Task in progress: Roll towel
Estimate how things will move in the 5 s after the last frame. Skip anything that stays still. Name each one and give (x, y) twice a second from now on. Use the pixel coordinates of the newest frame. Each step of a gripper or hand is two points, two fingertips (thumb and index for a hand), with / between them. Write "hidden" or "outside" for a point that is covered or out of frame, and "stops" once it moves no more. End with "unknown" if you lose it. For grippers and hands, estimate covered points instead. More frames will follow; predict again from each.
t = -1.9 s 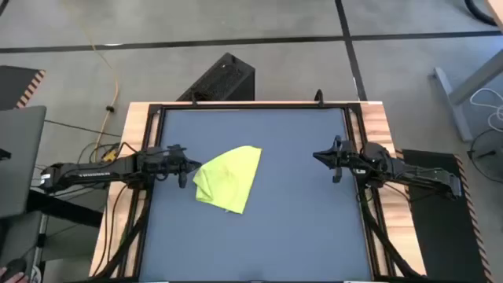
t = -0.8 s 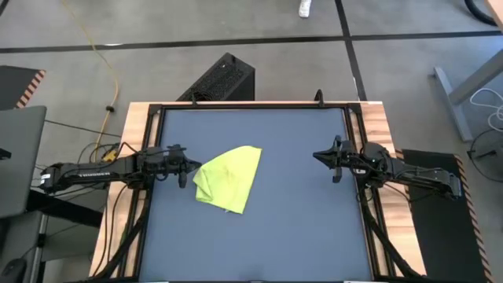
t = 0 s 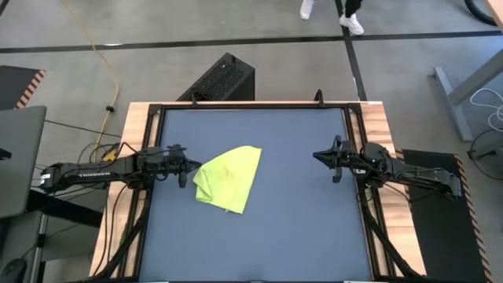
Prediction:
hand on the left: outside outside outside outside (401, 87)/(395, 91) (420, 95)/(414, 98) (440, 102)/(432, 106) (450, 108)/(442, 111) (449, 111)/(441, 114) (447, 114)/(439, 117) (436, 125)/(427, 126)
robot's left gripper: (202, 165)/(202, 165) (202, 166)/(202, 166) (202, 165)/(202, 165) (201, 157)/(201, 157) (205, 176)/(205, 176) (204, 185)/(204, 185) (211, 192)/(211, 192) (230, 202)/(230, 202) (240, 209)/(240, 212) stops
robot's right gripper: (312, 156)/(312, 154) (312, 156)/(312, 154) (313, 153)/(313, 151) (318, 141)/(318, 141) (311, 141)/(310, 141) (267, 168)/(268, 167) (249, 179)/(249, 178) (250, 177)/(250, 175) (253, 167)/(254, 164) (256, 155)/(258, 149) (257, 152)/(260, 146)

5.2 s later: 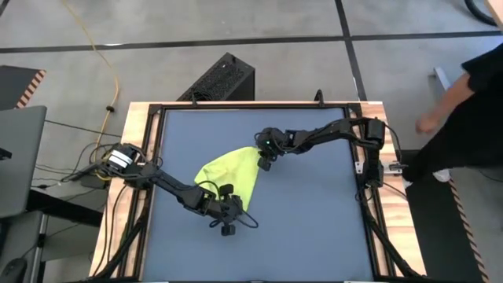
yellow-green towel: (230, 178) (234, 171) (236, 168) (232, 178) (229, 194) (224, 189) (229, 145) (227, 186) (222, 203) (218, 198) (216, 195)
hand on the left: (429, 131)/(420, 132) (434, 161)/(425, 162) (468, 217)/(458, 218) outside outside outside outside outside (473, 281)/(465, 279) outside outside
robot's left gripper: (238, 212)/(238, 212) (232, 194)/(232, 194) (219, 164)/(219, 164) (204, 171)/(204, 171) (199, 197)/(199, 197) (202, 181)/(202, 181) (199, 138)/(199, 138) (202, 208)/(202, 208) (200, 214)/(200, 214) (195, 177)/(195, 177) (196, 175)/(196, 175)
robot's right gripper: (259, 153)/(261, 149) (261, 152)/(261, 151) (267, 145)/(267, 145) (267, 162)/(267, 161) (256, 190)/(256, 190) (249, 168)/(249, 168) (264, 108)/(265, 108) (258, 184)/(259, 184) (246, 209)/(246, 209) (239, 187)/(240, 187) (238, 175)/(241, 175)

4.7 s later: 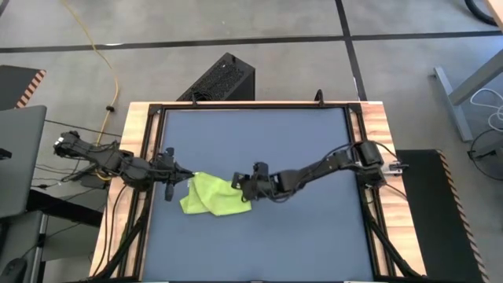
yellow-green towel: (215, 195) (216, 196) (217, 196) (218, 197) (218, 197) (218, 197) (217, 197) (217, 194) (218, 189) (223, 179) (225, 155)
hand on the left: outside outside outside outside outside outside outside outside outside (463, 180)/(459, 172) (439, 79)/(432, 77)
robot's left gripper: (195, 174)/(195, 174) (197, 175)/(197, 175) (197, 180)/(197, 180) (198, 190)/(198, 190) (200, 188)/(200, 188) (200, 185)/(200, 185) (198, 186)/(198, 186) (197, 184)/(197, 184) (186, 181)/(186, 181) (181, 177)/(181, 177) (189, 140)/(189, 140)
robot's right gripper: (237, 179)/(240, 180) (243, 176)/(246, 177) (253, 185)/(261, 184) (260, 208)/(267, 200) (243, 172)/(248, 163) (237, 174)/(241, 165) (236, 179)/(238, 175) (233, 173)/(233, 173) (241, 174)/(241, 174) (257, 157)/(257, 157) (257, 125)/(257, 125)

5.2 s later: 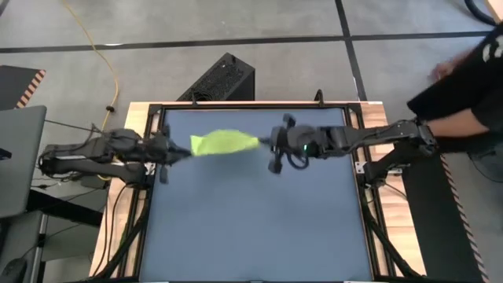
yellow-green towel: (223, 143) (234, 200) (229, 197) (230, 195) (231, 194) (232, 193) (232, 193) (232, 193) (232, 193) (233, 199) (233, 201)
hand on the left: (439, 79)/(432, 77) (394, 49)/(390, 47) outside (324, 11)/(318, 14) (409, 50)/(403, 54) (402, 48)/(396, 51) (424, 65)/(417, 68) (396, 91)/(390, 93) (409, 104)/(402, 107) (446, 124)/(438, 128) (433, 165)/(424, 166)
hand on the right: (415, 126)/(413, 133) (374, 93)/(376, 99) (343, 69)/(347, 75) (395, 60)/(397, 67) (455, 37)/(457, 44) outside outside outside outside outside outside
robot's left gripper: (195, 155)/(195, 155) (201, 200)/(201, 200) (200, 191)/(200, 191) (200, 182)/(200, 182) (202, 179)/(202, 179) (198, 174)/(201, 179) (205, 176)/(207, 182) (204, 193)/(204, 199) (203, 198)/(203, 205) (198, 194)/(199, 201) (203, 181)/(202, 188)
robot's right gripper: (259, 145)/(259, 145) (262, 215)/(262, 215) (261, 188)/(261, 188) (263, 181)/(263, 181) (266, 178)/(266, 178) (261, 177)/(267, 172) (256, 193)/(262, 189) (260, 183)/(267, 179) (255, 177)/(260, 171) (263, 194)/(267, 188) (260, 209)/(265, 202)

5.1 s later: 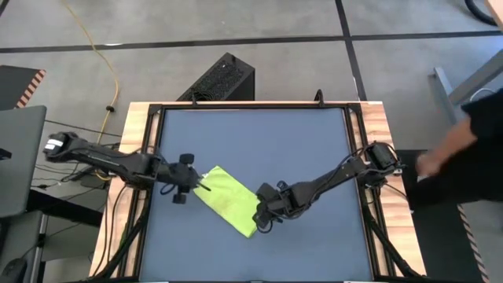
hand on the left: (428, 175)/(419, 175) (431, 196)/(424, 196) (483, 242)/(474, 241) (464, 217)/(454, 215) (457, 219)/(448, 218) (454, 222)/(445, 220) (455, 223)/(446, 222) (456, 221)/(447, 220) (457, 220)/(448, 218) (456, 221)/(447, 220) (454, 223)/(446, 222)
robot's left gripper: (201, 179)/(200, 186) (209, 181)/(209, 188) (217, 175)/(217, 181) (231, 184)/(229, 191) (243, 223)/(240, 231) (248, 233)/(246, 241) (243, 240)/(241, 246) (237, 246)/(237, 246) (236, 246)/(236, 246) (232, 245)/(232, 245) (225, 246)/(225, 246)
robot's right gripper: (258, 207)/(263, 201) (263, 203)/(269, 198) (267, 220)/(272, 214) (260, 229)/(262, 220) (269, 221)/(267, 213) (273, 226)/(270, 218) (269, 229)/(265, 221) (266, 237)/(263, 229) (265, 241)/(262, 234) (264, 239)/(263, 234) (250, 241)/(250, 240)

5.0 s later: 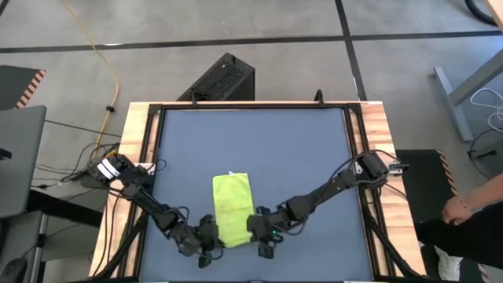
hand on the left: (454, 223)/(446, 222) (456, 221)/(446, 220) (456, 219)/(447, 218) (463, 222)/(454, 220) (468, 249)/(459, 248) (456, 239)/(446, 238) (480, 240)/(473, 237) outside (486, 175)/(478, 173) (478, 179)/(470, 177) (465, 185)/(457, 184)
robot's left gripper: (225, 246)/(225, 246) (219, 242)/(219, 242) (217, 249)/(217, 249) (216, 245)/(216, 245) (208, 244)/(209, 249) (210, 229)/(208, 237) (221, 244)/(220, 248) (219, 242)/(219, 242) (216, 242)/(216, 242) stops
robot's right gripper: (250, 241)/(250, 240) (250, 235)/(250, 235) (244, 238)/(244, 238) (244, 240)/(244, 240) (245, 239)/(245, 239) (245, 238)/(245, 237) (244, 237)/(244, 237) (243, 238)/(244, 237) (241, 240)/(243, 236) (242, 236)/(243, 231) (243, 250)/(243, 242)

